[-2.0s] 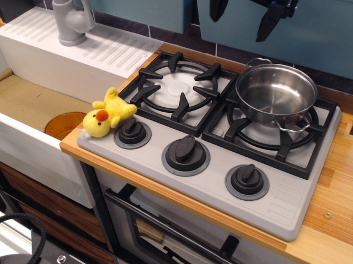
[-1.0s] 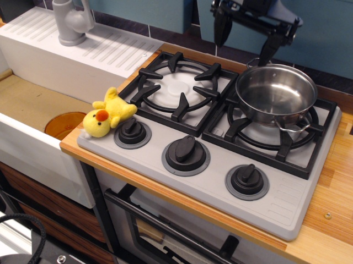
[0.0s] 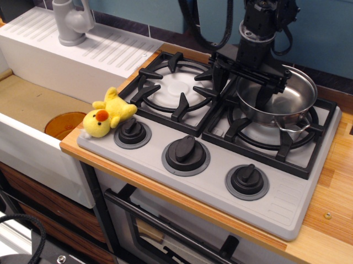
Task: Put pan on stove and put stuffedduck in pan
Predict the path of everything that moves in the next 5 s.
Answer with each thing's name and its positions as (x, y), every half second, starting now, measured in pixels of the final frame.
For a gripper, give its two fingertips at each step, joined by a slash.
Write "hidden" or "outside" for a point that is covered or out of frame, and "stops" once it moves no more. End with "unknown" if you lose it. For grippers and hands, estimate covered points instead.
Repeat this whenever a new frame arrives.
steel pan: (276, 96) (277, 97) (278, 91) (271, 74) (253, 48) (219, 48) (196, 48) (189, 53) (188, 64) (188, 71) (188, 74)
black robot gripper: (217, 92)/(259, 109) (229, 93)/(251, 103) (233, 82)/(245, 84) (229, 55)/(243, 56) (213, 28)/(226, 29) (179, 29)/(191, 31) (157, 32)/(167, 36) (152, 39)/(160, 43) (152, 52)/(159, 56) (140, 50)/(157, 60) (120, 37)/(153, 58)

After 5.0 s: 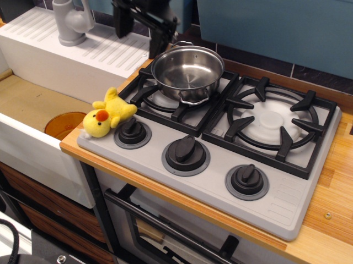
yellow stuffed duck: (109, 113) (109, 113) (109, 113) (109, 113) (109, 113) (109, 113) (109, 113) (105, 114) (102, 116) (96, 98) (88, 68)
black robot gripper: (120, 37)/(153, 58) (118, 25)/(150, 48) (106, 27)/(142, 51) (100, 45)/(140, 69) (81, 79)/(123, 98) (79, 90)/(121, 108) (73, 104)/(113, 121) (78, 109)/(108, 123) (83, 115)/(104, 125) (78, 98)/(96, 107) (68, 65)/(87, 76)

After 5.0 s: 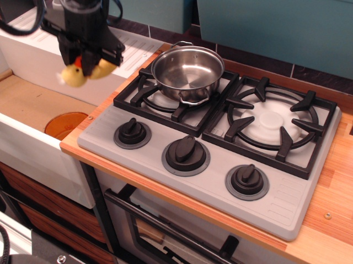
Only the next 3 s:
yellow stuffed duck: (88, 68) (102, 40) (137, 18) (165, 29) (173, 31) (179, 49) (182, 75)
black robot gripper: (68, 65)/(87, 76) (82, 35)/(101, 47) (119, 12)/(137, 23) (146, 21)/(165, 34) (148, 18)/(176, 35) (149, 17)/(183, 36) (148, 16)/(188, 38)

